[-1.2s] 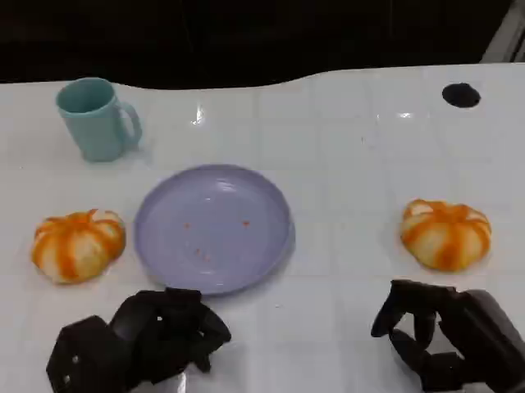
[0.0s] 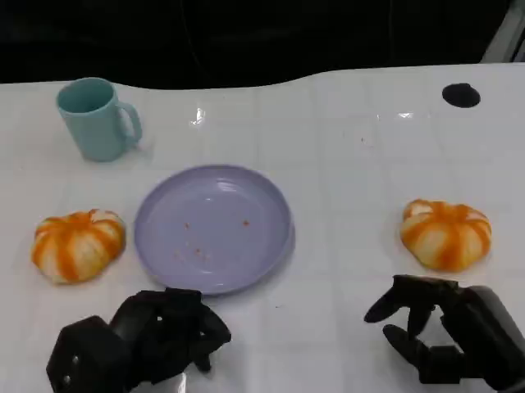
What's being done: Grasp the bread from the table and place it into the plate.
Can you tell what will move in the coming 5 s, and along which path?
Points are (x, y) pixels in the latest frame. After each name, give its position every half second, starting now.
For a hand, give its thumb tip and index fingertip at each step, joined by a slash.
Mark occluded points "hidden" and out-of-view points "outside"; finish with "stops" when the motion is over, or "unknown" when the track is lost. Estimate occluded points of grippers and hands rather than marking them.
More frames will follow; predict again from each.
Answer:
orange striped bread bun: (445, 234) (445, 234) (445, 234) (445, 234) (445, 234) (445, 232) (448, 227) (437, 211) (384, 202) (321, 196) (276, 214)
right black robot hand: (386, 328)/(367, 319) (403, 300)/(390, 253) (421, 273)/(413, 186) (427, 274)/(407, 190) (435, 264)/(413, 193) (438, 261)/(421, 199) (440, 258)/(424, 208) (429, 243)/(416, 200) (381, 238)/(364, 194) (323, 235)/(300, 189) (288, 241)/(260, 187)

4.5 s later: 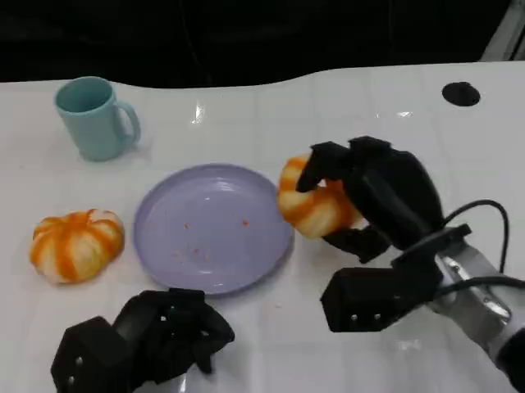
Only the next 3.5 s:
orange striped bread bun: (321, 196) (276, 214) (231, 233) (211, 244) stops
right black robot hand: (323, 235)/(300, 189) (288, 241)/(260, 187) (252, 247)/(220, 186) (244, 257)/(210, 182) (289, 283)/(258, 202) (355, 311)/(329, 260) (387, 331)/(365, 328) (388, 340)/(368, 341)

